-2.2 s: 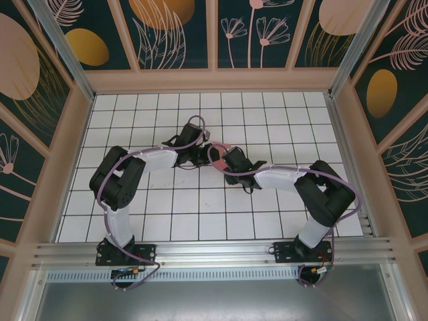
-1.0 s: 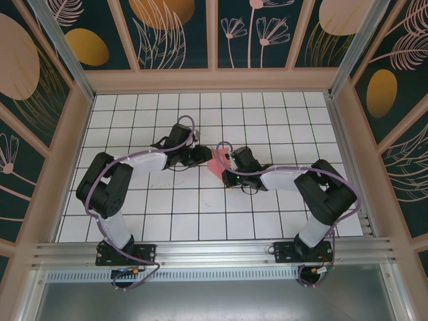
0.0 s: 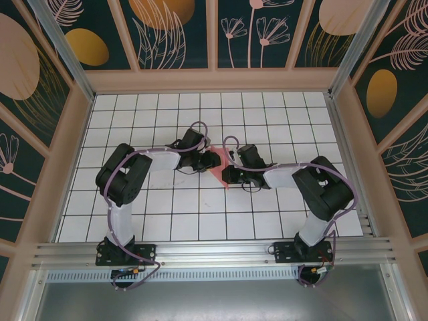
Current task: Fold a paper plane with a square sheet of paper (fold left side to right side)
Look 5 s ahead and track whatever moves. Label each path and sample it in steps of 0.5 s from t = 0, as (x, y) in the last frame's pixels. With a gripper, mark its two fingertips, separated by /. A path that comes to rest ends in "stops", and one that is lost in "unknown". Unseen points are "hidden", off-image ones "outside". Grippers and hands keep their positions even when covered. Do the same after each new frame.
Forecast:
robot's left gripper: (215, 166)/(220, 164) (215, 165)/(221, 163) (215, 165)/(221, 163) (215, 165)/(221, 163) (215, 165)/(221, 163) (215, 165)/(221, 163) (215, 165)/(221, 163) (216, 153)/(222, 151) (219, 157)/(224, 156) stops
robot's right gripper: (223, 175)/(224, 175) (220, 175)/(225, 176) (229, 162)/(236, 163) (225, 161)/(230, 162) (226, 159)/(226, 159) (229, 162)/(229, 162) (228, 161)/(229, 162) (228, 162)/(228, 162) (227, 161)/(228, 162) (228, 160)/(230, 160) (223, 161)/(227, 162)

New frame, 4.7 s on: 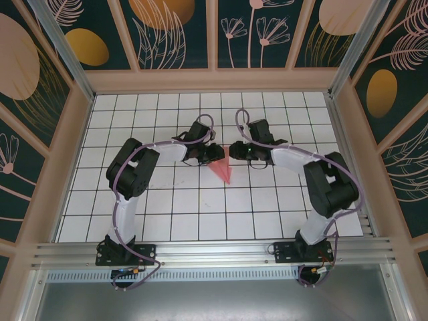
robot's left gripper: (219, 159)/(223, 157) (219, 158)/(223, 157) (219, 158)/(223, 157) (219, 158)/(223, 157) (219, 159)/(224, 157) (219, 159)/(224, 157) (219, 159)/(224, 157) (219, 159)/(224, 157) (216, 157)/(221, 155) (208, 146)/(213, 143) (200, 149)/(205, 147)
robot's right gripper: (230, 152)/(235, 153) (217, 172)/(221, 172) (218, 175)/(222, 176) (220, 179)/(223, 180) (221, 183)/(223, 183) (224, 188)/(225, 188) (222, 183)/(224, 183) (225, 180)/(227, 180) stops

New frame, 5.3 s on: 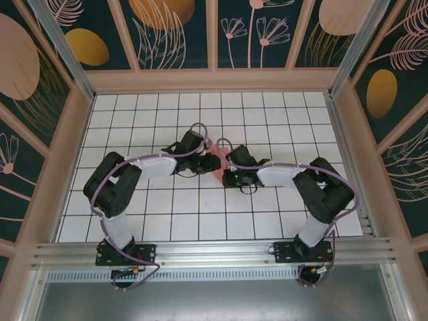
robot's left gripper: (215, 167)/(220, 165) (221, 171)/(225, 169) (221, 172)/(225, 170) (218, 160)/(222, 158) (215, 151)/(219, 149) (207, 148)/(211, 145) (222, 155)/(226, 153) (222, 155)/(227, 153) (222, 155)/(226, 153) (222, 155)/(227, 153) (216, 147)/(221, 145)
robot's right gripper: (226, 183)/(227, 183) (226, 183)/(227, 183) (226, 183)/(227, 183) (226, 183)/(226, 183) (226, 183)/(226, 183) (226, 183)/(227, 183) (226, 183)/(227, 183) (228, 183)/(230, 183) (224, 176)/(226, 176) stops

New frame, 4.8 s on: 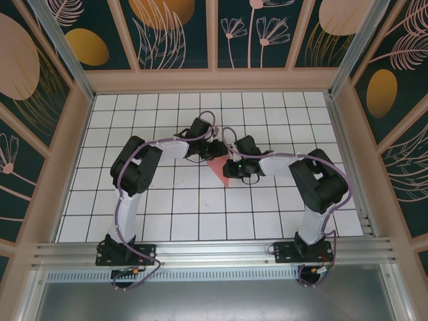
robot's left gripper: (222, 154)/(227, 152) (214, 142)/(219, 140) (202, 136)/(207, 134) (223, 155)/(228, 154) (223, 156)/(228, 154) (221, 150)/(226, 148) (220, 141)/(225, 139) (199, 127)/(205, 124) (203, 147)/(209, 144) (216, 156)/(221, 153) (222, 152)/(225, 151)
robot's right gripper: (225, 173)/(227, 173) (225, 174)/(227, 174) (225, 174)/(227, 174) (225, 174)/(227, 174) (225, 174)/(227, 174) (225, 174)/(227, 174) (225, 173)/(227, 173) (226, 174)/(229, 174) (243, 161)/(252, 163) (246, 167)/(254, 169) (246, 167)/(254, 171)

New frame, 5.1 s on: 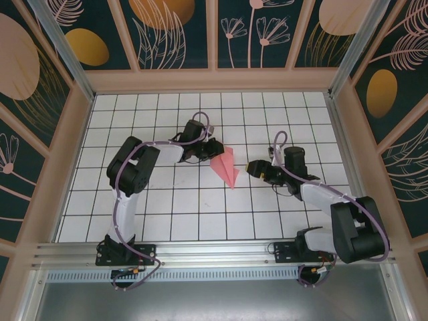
pink folded paper: (224, 164) (227, 145) (229, 138) (229, 140) (229, 141) (235, 144) (230, 163) (230, 169) stops
robot's left gripper: (223, 152)/(225, 151) (227, 124)/(228, 124) (230, 121)/(231, 120) (230, 125)/(231, 124) (221, 127)/(226, 124) (167, 123)/(177, 119) (145, 127)/(156, 122) (147, 131)/(159, 126) (181, 152)/(191, 148) (217, 177)/(228, 172) (227, 176)/(238, 171)
robot's right gripper: (246, 167)/(255, 171) (247, 160)/(252, 165) (235, 150)/(237, 154) (232, 143)/(233, 145) (231, 145)/(233, 146) (232, 147)/(237, 147) (231, 167)/(234, 164) (224, 177)/(233, 169) (223, 167)/(242, 161) (253, 161)/(272, 163) (257, 163)/(276, 165)

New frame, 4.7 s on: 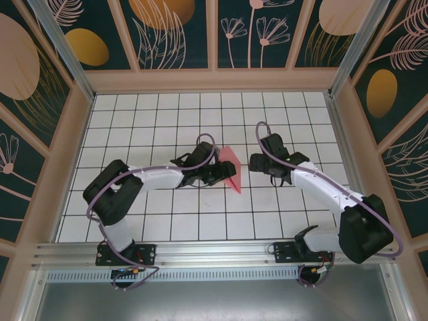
pink folded paper: (230, 168) (231, 167) (231, 167) (227, 171) (228, 167) (229, 167) (230, 170) (230, 173) (229, 176) stops
robot's left gripper: (224, 177)/(234, 172) (228, 176)/(238, 171) (228, 176)/(236, 172) (227, 176)/(229, 175) (229, 174)/(230, 174) (231, 174)/(231, 174) (228, 179)/(231, 178) (213, 176)/(219, 173) (228, 170)/(233, 169) (224, 178)/(229, 177) (224, 178)/(229, 177)
robot's right gripper: (256, 163)/(275, 165) (258, 163)/(277, 166) (256, 165)/(273, 167) (253, 166)/(269, 169) (241, 165)/(249, 168) (238, 168)/(242, 171) (237, 172)/(238, 172) (239, 175)/(239, 175) (237, 177)/(237, 177) (237, 178)/(241, 179) (234, 181)/(239, 183)

